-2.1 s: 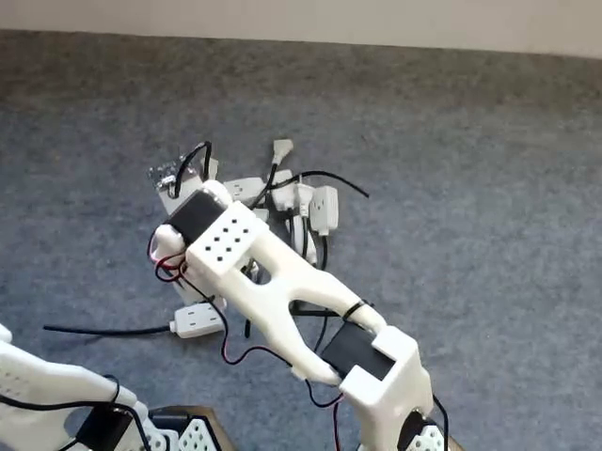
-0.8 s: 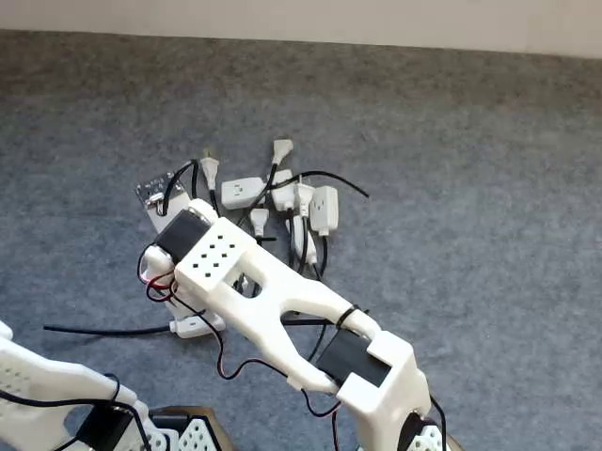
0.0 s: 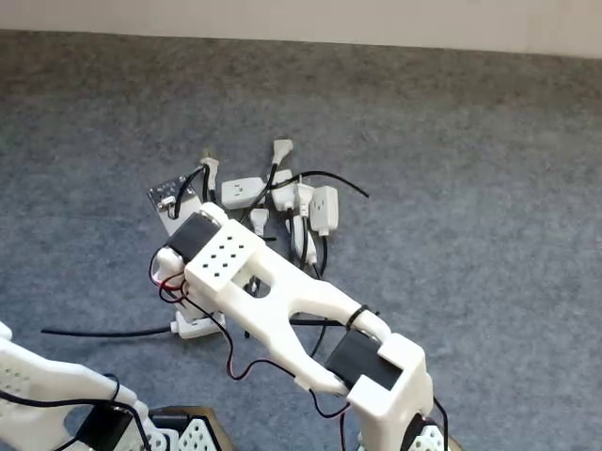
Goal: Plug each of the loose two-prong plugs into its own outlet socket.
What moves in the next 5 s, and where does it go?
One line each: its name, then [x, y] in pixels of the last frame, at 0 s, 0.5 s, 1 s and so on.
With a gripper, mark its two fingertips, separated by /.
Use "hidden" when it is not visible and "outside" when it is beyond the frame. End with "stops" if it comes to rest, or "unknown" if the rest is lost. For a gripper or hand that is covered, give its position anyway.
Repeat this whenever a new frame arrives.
white outlet socket: [199, 320] [200, 321] [208, 321] [211, 319] [211, 319] [211, 319] [203, 310] [162, 265] hidden hidden hidden
left gripper: outside outside outside [75, 236]/[24, 235] [153, 275]/[105, 246] [192, 350]/[175, 305] [204, 328]/[190, 297] [169, 282]/[153, 254] [49, 197]/[21, 183] [45, 193]/[17, 180] [100, 198]/[64, 180]
right gripper: [214, 308]/[228, 297] [216, 309]/[229, 298] [213, 317]/[232, 297] [263, 254]/[290, 231] [330, 279]/[357, 261] [344, 317]/[369, 302] [349, 321]/[372, 306] stops

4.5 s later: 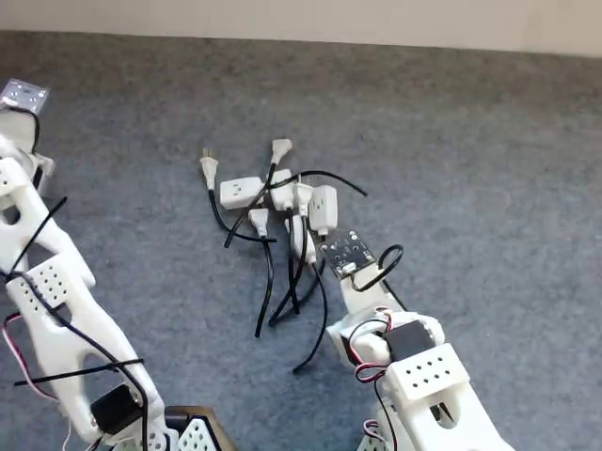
white outlet socket: hidden hidden [31, 180] [31, 180] [20, 178] [14, 177] stops
white two-prong plug: hidden hidden [24, 161] [21, 159] [8, 159] [2, 160] stops
white outlet socket: [243, 193] [243, 193] [243, 193] [243, 193] [246, 175] [248, 166] [242, 173] [238, 182] [237, 189] [237, 194] [237, 194]
left gripper: [45, 193]/[17, 180] [100, 198]/[64, 180] [155, 203]/[111, 179] [227, 212]/[199, 179] [241, 191]/[223, 162] [243, 178]/[223, 156] [220, 197]/[200, 174] [210, 205]/[191, 180] [222, 197]/[200, 171] [232, 193]/[210, 166] [236, 202]/[220, 173]

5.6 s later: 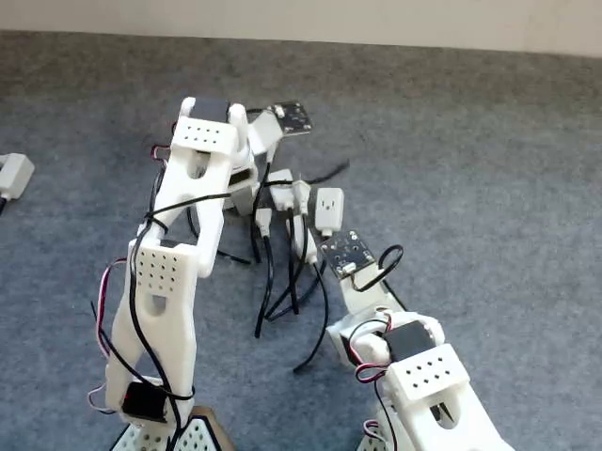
white outlet socket: [238, 195] [226, 180] [111, 164] [144, 283] [189, 333] [208, 338] [178, 299] [161, 298] [177, 319] [189, 327] [185, 311]
white two-prong plug: [273, 146] [265, 146] [207, 136] stops
white two-prong plug: [262, 220] [262, 220] [262, 220] [265, 220] [271, 220] stops
white two-prong plug: [302, 195] [309, 195] [313, 200] stops
left gripper: [241, 212]/[231, 182] [229, 196]/[218, 167] [119, 180]/[100, 156] [147, 298]/[136, 272] [186, 348]/[184, 318] [204, 354]/[204, 323] [181, 316]/[178, 285] [166, 314]/[161, 284] [177, 335]/[177, 305] [189, 344]/[189, 312] [176, 323]/[172, 289]
right gripper: [349, 321]/[372, 306] [349, 321]/[372, 306] [349, 321]/[372, 306] [349, 321]/[372, 306] [349, 321]/[372, 306] [349, 321]/[372, 306] [353, 320]/[376, 306] [376, 314]/[401, 305] [403, 306]/[428, 303] [401, 306]/[426, 303] [396, 303]/[421, 299]

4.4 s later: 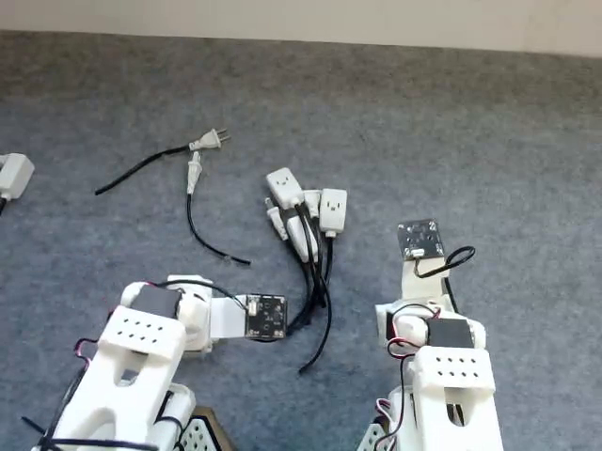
white outlet socket: [190, 331] [185, 311] stops
white outlet socket: [301, 239] [301, 239] [301, 239] [301, 239] hidden hidden hidden hidden hidden hidden [310, 259]
left gripper: [190, 348]/[191, 317] [183, 332]/[182, 294] [148, 289]/[132, 267] [108, 255]/[79, 246] [54, 253]/[26, 245] [45, 256]/[16, 249] [45, 256]/[16, 249] [45, 255]/[16, 248] [52, 249]/[25, 242] [98, 233]/[73, 221] [143, 216]/[122, 200]
right gripper: [401, 306]/[426, 303] [401, 306]/[426, 303] [376, 290]/[403, 282] [338, 270]/[365, 255] [266, 239]/[289, 220] [265, 235]/[288, 217] [270, 237]/[291, 220] [275, 237]/[290, 223] [274, 243]/[287, 231] [262, 259]/[275, 247] [250, 276]/[263, 263]

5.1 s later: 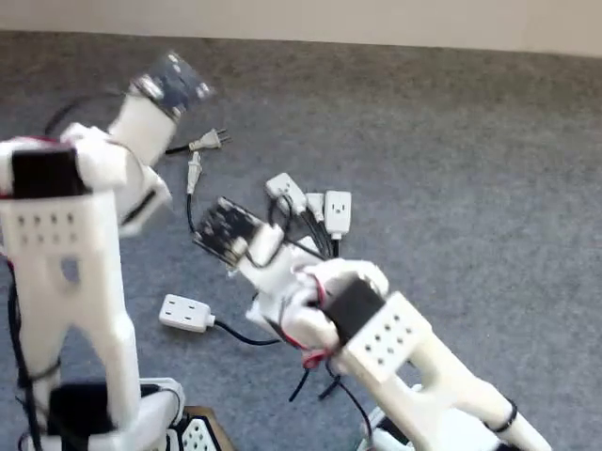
left gripper: [152, 212]/[132, 195] [181, 236]/[163, 220] [210, 259]/[194, 244] [239, 282]/[226, 269] [237, 285]/[222, 271] outside outside outside outside outside outside
right gripper: [247, 279]/[261, 266] [247, 280]/[260, 267] [246, 282]/[259, 268] [245, 283]/[258, 270] [247, 286]/[260, 272] [246, 272]/[261, 265] [245, 258]/[262, 257] [211, 286]/[229, 287] [195, 299]/[213, 300] [199, 298]/[217, 299] [203, 297]/[221, 298]

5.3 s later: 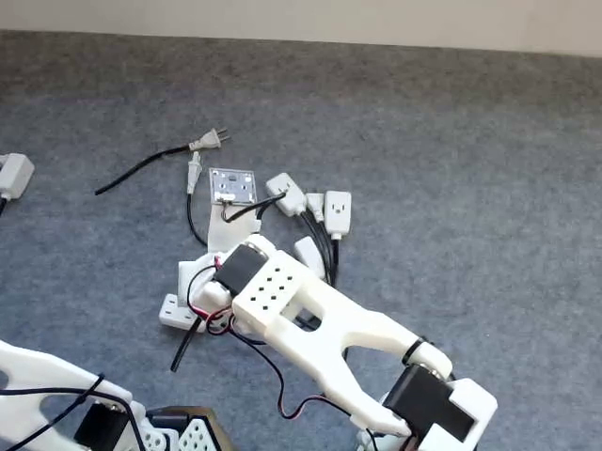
left gripper: outside outside outside outside outside outside outside outside [152, 270]/[120, 242] [175, 306]/[155, 270] [198, 343]/[189, 297]
right gripper: [206, 296]/[224, 298] [201, 313]/[218, 315] [206, 316]/[223, 317] [192, 304]/[209, 306] [183, 303]/[200, 304] [191, 305]/[208, 306] [192, 315]/[214, 308] [218, 179]/[252, 165] [395, 260]/[431, 251] [387, 291]/[418, 282] [378, 322]/[404, 313]

